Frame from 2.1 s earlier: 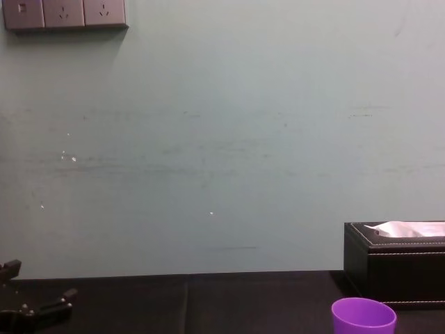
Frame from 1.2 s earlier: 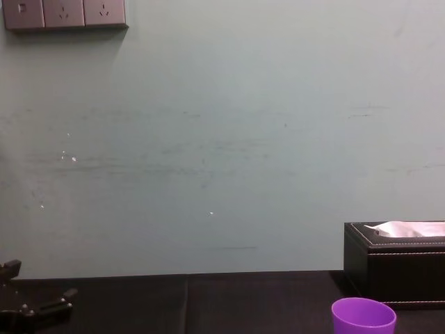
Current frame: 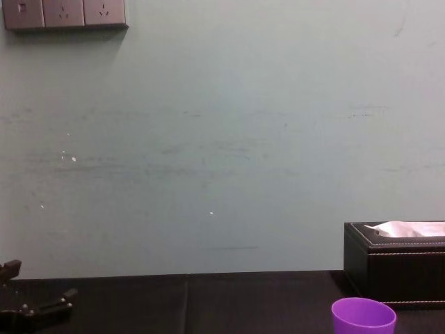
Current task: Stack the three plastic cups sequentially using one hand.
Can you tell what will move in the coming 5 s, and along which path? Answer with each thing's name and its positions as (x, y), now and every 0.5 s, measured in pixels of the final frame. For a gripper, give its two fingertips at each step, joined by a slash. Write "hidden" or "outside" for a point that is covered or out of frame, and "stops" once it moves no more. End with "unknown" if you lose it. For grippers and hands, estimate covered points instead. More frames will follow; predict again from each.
blue plastic cup: hidden (396, 320) (366, 265) (359, 263) (361, 286) (362, 309) (364, 327) stops
right gripper: outside outside (333, 268)/(369, 249) (328, 263)/(363, 244) (328, 271)/(363, 249) (328, 279)/(363, 254) (328, 284)/(364, 256) (328, 277)/(367, 251) (334, 283)/(373, 254) (347, 305)/(383, 266) outside

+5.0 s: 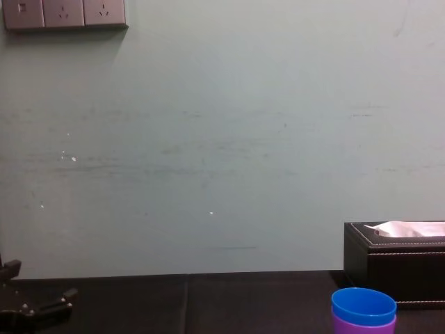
yellow-green plastic cup: hidden hidden hidden hidden hidden hidden hidden hidden (303, 277) (342, 232) (369, 250)
right gripper: outside outside outside outside outside outside outside outside (273, 290)/(306, 266) (312, 237)/(346, 220) (340, 254)/(375, 236)

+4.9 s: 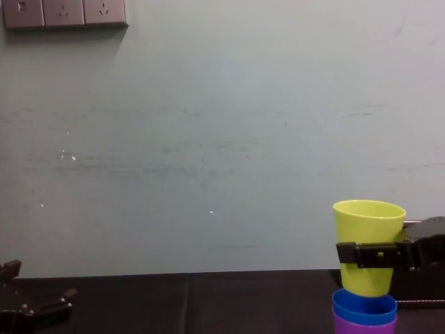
yellow-green plastic cup: (369, 247) (373, 260) (368, 265) (364, 275) (364, 311) (364, 319) stops
right gripper: (339, 252)/(374, 234) (344, 264)/(378, 246) (339, 270)/(372, 250) (334, 275)/(367, 254) (333, 278)/(367, 253) (333, 276)/(368, 250) (379, 253)/(420, 232) (426, 280)/(444, 255) (428, 310)/(444, 282) (428, 306)/(444, 278) (428, 305)/(444, 277)

